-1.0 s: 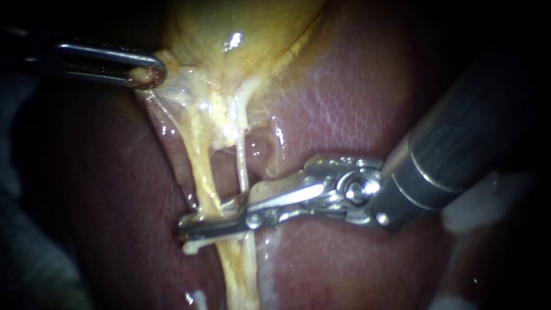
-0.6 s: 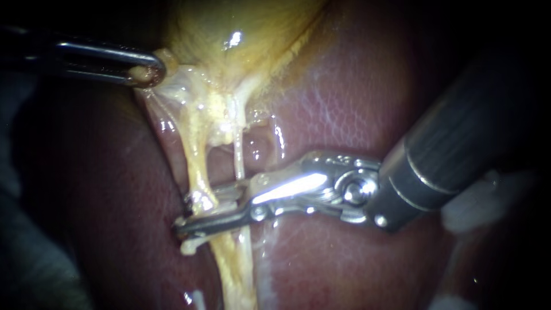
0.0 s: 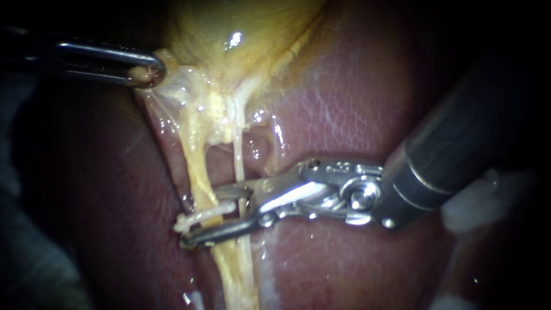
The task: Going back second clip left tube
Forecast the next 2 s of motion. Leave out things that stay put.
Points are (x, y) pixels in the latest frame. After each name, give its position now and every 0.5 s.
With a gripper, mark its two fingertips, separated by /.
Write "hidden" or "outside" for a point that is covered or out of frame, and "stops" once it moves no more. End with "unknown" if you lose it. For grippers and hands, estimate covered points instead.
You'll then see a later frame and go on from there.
right gripper: (189, 202)/(182, 241) (189, 205)/(188, 254) (227, 185)/(227, 240) (300, 156)/(300, 218) (336, 144)/(336, 208)

